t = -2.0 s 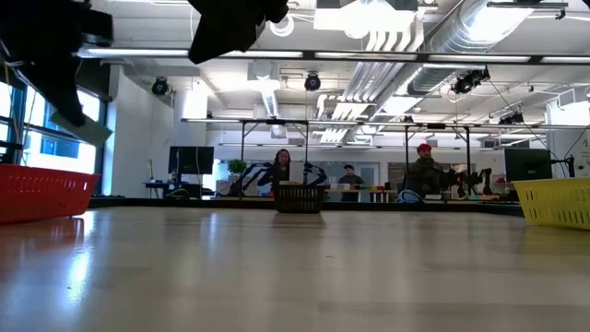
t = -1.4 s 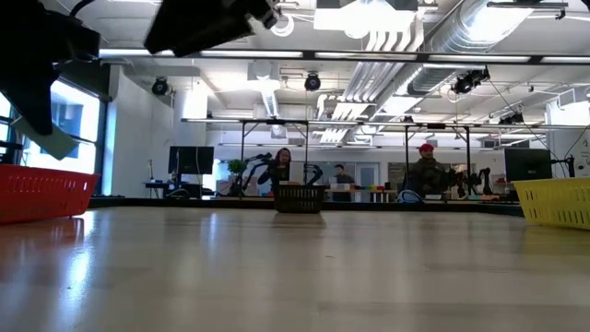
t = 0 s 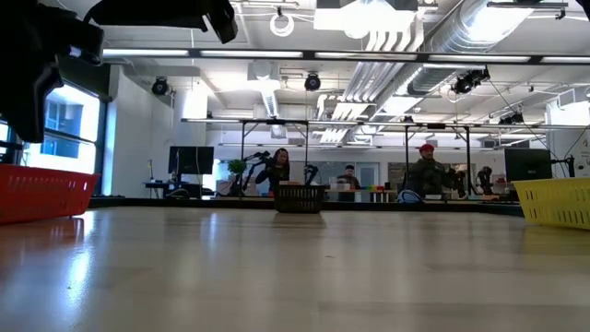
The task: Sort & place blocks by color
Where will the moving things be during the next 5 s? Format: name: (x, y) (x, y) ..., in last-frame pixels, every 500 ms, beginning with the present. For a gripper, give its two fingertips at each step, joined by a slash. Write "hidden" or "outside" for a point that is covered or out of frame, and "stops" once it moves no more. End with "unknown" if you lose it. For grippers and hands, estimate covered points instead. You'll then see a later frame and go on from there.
robot's left gripper: (39, 143)/(33, 142) outside outside outside outside outside outside outside outside outside outside
robot's right gripper: outside/(93, 14) outside outside outside/(18, 16) outside/(99, 9) outside/(125, 27) (73, 7)/(130, 37) (75, 11)/(131, 40) (79, 16)/(133, 43) (80, 18)/(134, 44) (56, 4)/(121, 39)

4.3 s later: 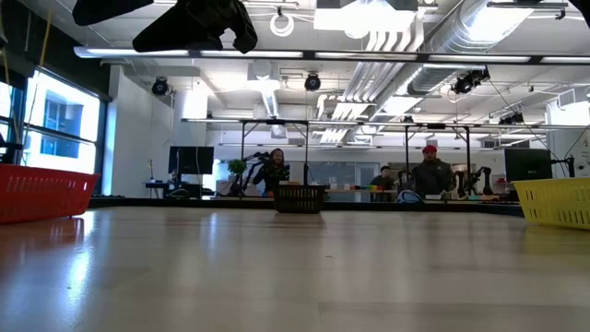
yellow cube block: hidden hidden hidden (53, 117) (71, 108) (92, 105) (129, 130) (221, 156) (334, 164) (400, 144) (466, 124)
robot's left gripper: outside outside outside (78, 144)/(45, 133) (109, 118)/(80, 103) (115, 118)/(82, 102) (134, 148)/(99, 129) (108, 133)/(59, 108) (108, 14)/outside (108, 31)/outside (124, 58)/(84, 21)
robot's right gripper: (80, 18)/(134, 44) (71, 16)/(129, 44) outside/(76, 16) (8, 5)/(94, 66) (59, 61)/(127, 104) (86, 78)/(112, 95) (125, 108)/(149, 121) (206, 159)/(225, 164) (354, 137)/(366, 135) (413, 118)/(424, 113) (460, 117)/(470, 112)

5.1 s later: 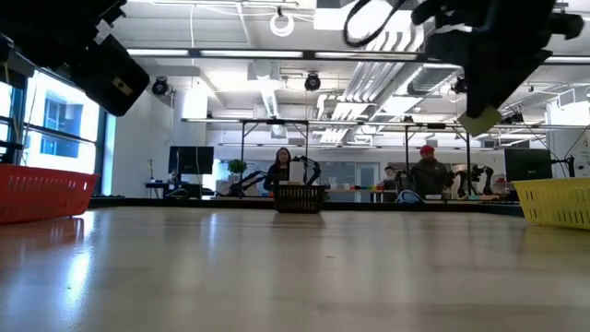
yellow cube block: (479, 120) (539, 122) (579, 151) (584, 165) (587, 173) stops
robot's left gripper: (128, 63)/(91, 29) (120, 59)/(87, 31) (110, 47)/(76, 20) (105, 35)/(70, 13) (104, 41)/(70, 21) stops
robot's right gripper: (472, 114)/(482, 109) (530, 113)/(542, 111) (579, 140)/outside (587, 145)/outside (499, 90)/(521, 105) outside/(462, 20) outside outside outside/(426, 17) (471, 21)/(456, 43) (475, 52)/(462, 70)

